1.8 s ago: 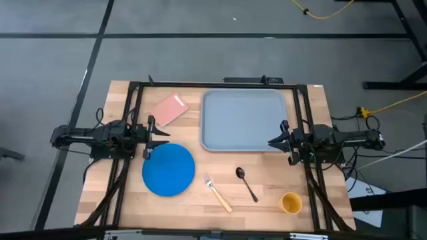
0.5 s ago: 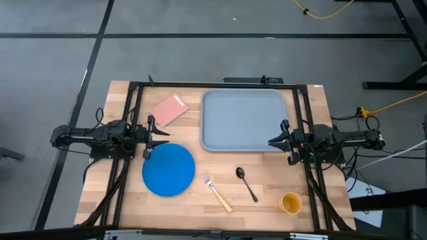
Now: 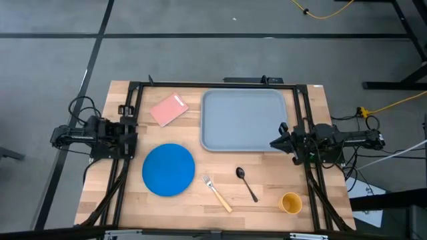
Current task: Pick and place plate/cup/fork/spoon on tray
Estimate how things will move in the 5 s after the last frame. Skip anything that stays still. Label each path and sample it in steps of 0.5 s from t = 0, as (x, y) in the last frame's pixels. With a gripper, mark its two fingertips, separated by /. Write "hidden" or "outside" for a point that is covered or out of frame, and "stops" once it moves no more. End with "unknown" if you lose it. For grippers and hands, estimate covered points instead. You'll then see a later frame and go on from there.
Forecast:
blue plate: (168, 169) (168, 169) (168, 169) (168, 169) (168, 169) (168, 169) (168, 170) (173, 173) (190, 167) (228, 115) (238, 116)
robot's left gripper: (138, 125)/(138, 132) (157, 112)/(159, 118) (162, 122)/(162, 129) (173, 136)/(173, 142) (161, 145)/(163, 149) (164, 143)/(165, 147) (164, 145)/(165, 149) (163, 151)/(164, 153) (177, 146)/(177, 146) (206, 104)/(206, 104) (220, 105)/(220, 105)
robot's right gripper: (271, 147)/(270, 145) (271, 149)/(270, 147) (311, 142)/(309, 140) (288, 143)/(286, 141) (277, 141)/(276, 139) (276, 142)/(275, 139) (274, 143)/(273, 141) (273, 144)/(272, 142) (273, 144)/(272, 142) (273, 144)/(272, 142) (278, 142)/(277, 140)

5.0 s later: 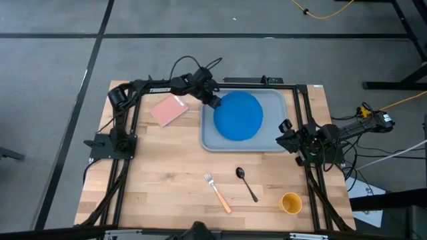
robot's left gripper: (220, 105)/(220, 105) (217, 105)/(218, 106) (215, 107)/(216, 107) (215, 107)/(216, 107) (186, 131)/(186, 132) (181, 149)/(181, 151) (180, 149)/(180, 151) (181, 146)/(180, 148) (181, 146)/(180, 148) (175, 148)/(174, 150) (175, 143)/(175, 145)
robot's right gripper: (278, 142)/(277, 140) (279, 146)/(278, 144) (278, 147)/(277, 145) (278, 147)/(276, 145) (278, 142)/(277, 140) (270, 145)/(269, 143) (262, 152)/(262, 150) (258, 156)/(258, 154) (258, 157)/(258, 155) (266, 160)/(266, 158) (269, 166)/(269, 164)

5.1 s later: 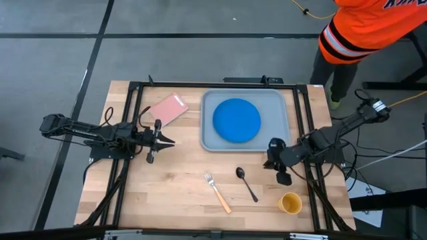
robot's right gripper: (264, 169)/(264, 167) (267, 176)/(266, 174) (274, 172)/(273, 170) (279, 169)/(278, 167) (278, 166)/(277, 164) (276, 163)/(275, 161) (276, 163)/(275, 161) (275, 163)/(274, 161) (275, 162)/(274, 160) (276, 161)/(275, 159) (287, 153)/(285, 151)

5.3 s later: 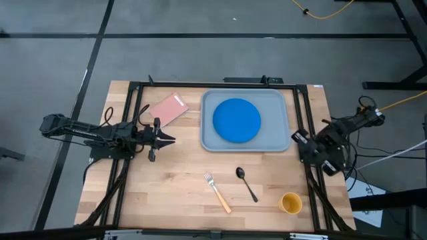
yellow cup: (290, 203) (290, 203) (290, 203) (290, 203) (290, 203) (290, 203) (290, 203) (290, 203) (288, 202) (277, 197) (262, 123)
robot's right gripper: (310, 164)/(307, 162) (284, 172)/(283, 170) (275, 171)/(275, 169) (279, 164)/(279, 162) (283, 182)/(283, 176) (284, 200)/(282, 194) (292, 195)/(290, 189) (291, 195)/(290, 189) (286, 199)/(285, 193) (275, 188)/(275, 187) (267, 115)/(267, 115)

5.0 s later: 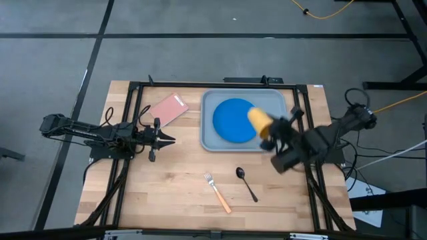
yellow cup: (262, 123) hidden (276, 97) (274, 101) (274, 102) (273, 103) (270, 104) stops
robot's right gripper: (267, 115)/(267, 115) (291, 92)/(291, 92) (278, 97)/(278, 97) (276, 103)/(276, 103) (276, 105)/(277, 104) (275, 105)/(275, 105) (274, 103)/(277, 102) (271, 94)/(274, 92) (256, 117)/(257, 116) (246, 159)/(246, 158) (241, 194)/(241, 192)

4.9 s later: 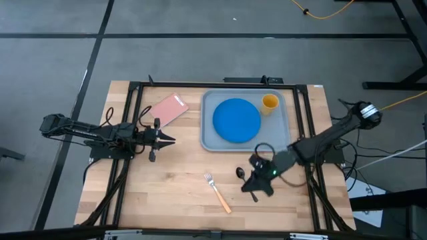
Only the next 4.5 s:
black spoon: (246, 184) (246, 184) (246, 184) (247, 184) (247, 183) (250, 179) (263, 157) (278, 134) (278, 131) (277, 129)
robot's right gripper: (242, 190)/(241, 188) (246, 189)/(247, 187) (246, 182)/(248, 180) (245, 184)/(246, 182) (245, 183)/(247, 182) (247, 176)/(247, 176) (263, 147)/(263, 147) (279, 132)/(279, 132) (278, 127)/(278, 127) (278, 128)/(279, 128)

